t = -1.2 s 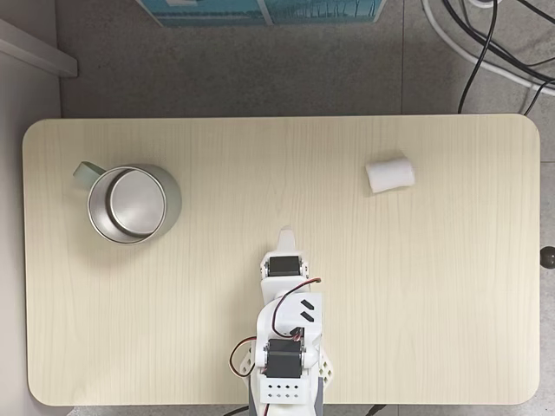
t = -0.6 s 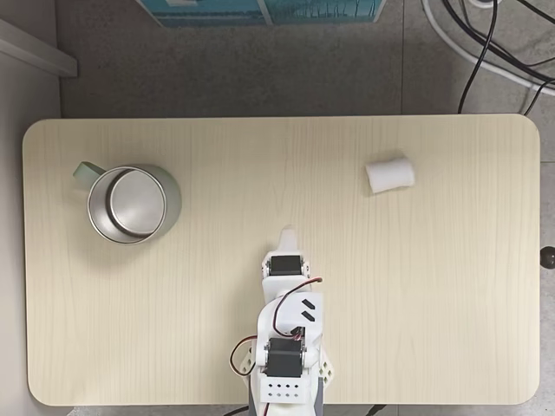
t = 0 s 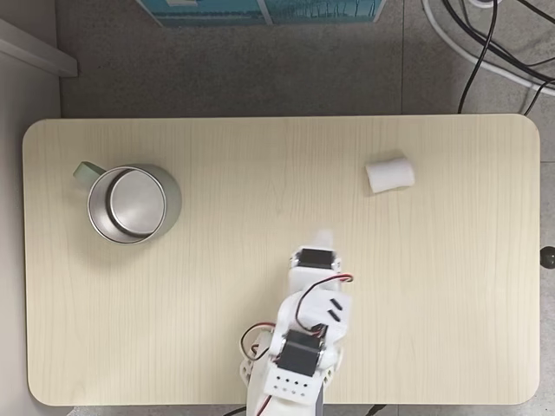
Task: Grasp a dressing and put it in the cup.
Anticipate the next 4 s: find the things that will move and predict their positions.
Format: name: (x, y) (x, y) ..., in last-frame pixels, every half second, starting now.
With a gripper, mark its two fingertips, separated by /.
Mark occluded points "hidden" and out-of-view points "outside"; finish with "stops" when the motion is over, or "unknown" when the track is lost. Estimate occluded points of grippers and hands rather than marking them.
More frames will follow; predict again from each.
white gauze dressing roll: (390, 175) (390, 175) (390, 175) (390, 175) (362, 187) (284, 205) (166, 213) (134, 205) (128, 194)
white robot gripper: (325, 230)/(323, 236) (405, 177)/(395, 213) (399, 172)/(393, 201) (393, 168)/(391, 190) (364, 177)/(364, 200) (286, 191)/(290, 214) (160, 204)/(174, 221) (127, 198)/(145, 212) (113, 185)/(141, 212)

